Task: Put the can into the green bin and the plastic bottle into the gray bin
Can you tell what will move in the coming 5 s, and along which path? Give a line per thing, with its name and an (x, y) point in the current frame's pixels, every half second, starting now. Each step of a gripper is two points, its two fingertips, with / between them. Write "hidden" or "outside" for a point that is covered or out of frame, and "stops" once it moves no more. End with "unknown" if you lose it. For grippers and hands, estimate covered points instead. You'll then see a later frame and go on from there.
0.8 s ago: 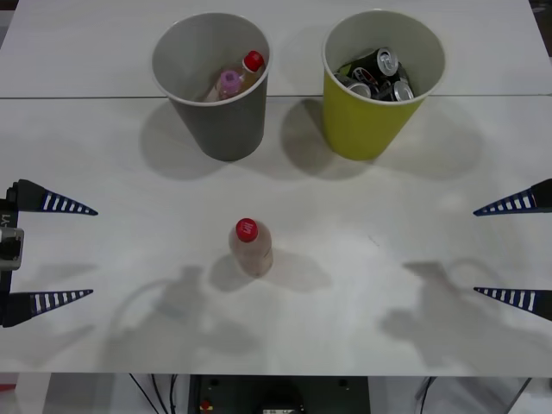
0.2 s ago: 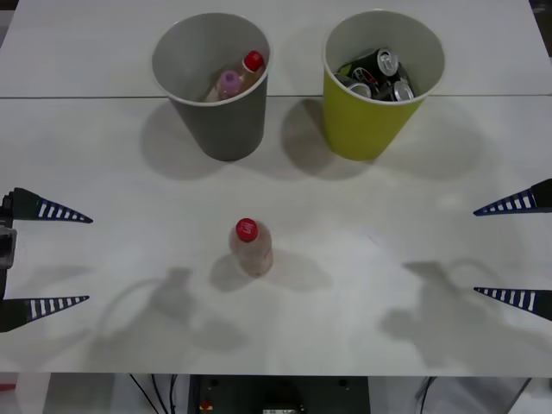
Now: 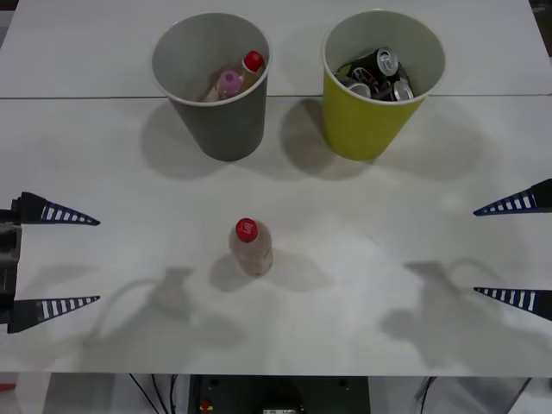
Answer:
clear plastic bottle with red cap: (251, 248) (251, 248) (251, 248) (251, 248) (251, 248) (251, 248) (251, 245) (250, 242) (250, 239) (210, 228) (137, 207)
robot's left gripper: (93, 297)/(94, 228) (134, 291)/(125, 228) (171, 286)/(158, 228) (211, 279)/(194, 224) (244, 280)/(227, 225) (263, 276)/(246, 220) (279, 268)/(262, 213) (279, 250)/(273, 230) (269, 243)/(265, 230) (230, 230)/(226, 218) (158, 213)/(155, 202)

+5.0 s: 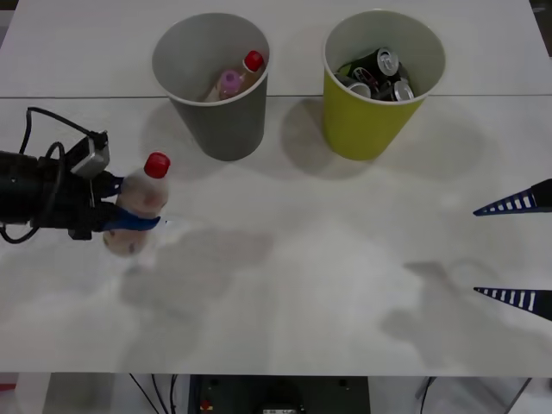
clear plastic bottle with red cap: (137, 207) (124, 131) (121, 56) (160, 12) (187, 7) (203, 63) stops
robot's left gripper: (158, 213)/(155, 202) (120, 153)/(117, 141) (144, 57)/(138, 46) outside outside (228, 15)/outside (163, 60)/(138, 15) (111, 130)/(100, 72) (90, 196)/(88, 130) (95, 255)/(91, 184) (101, 288)/(97, 216)

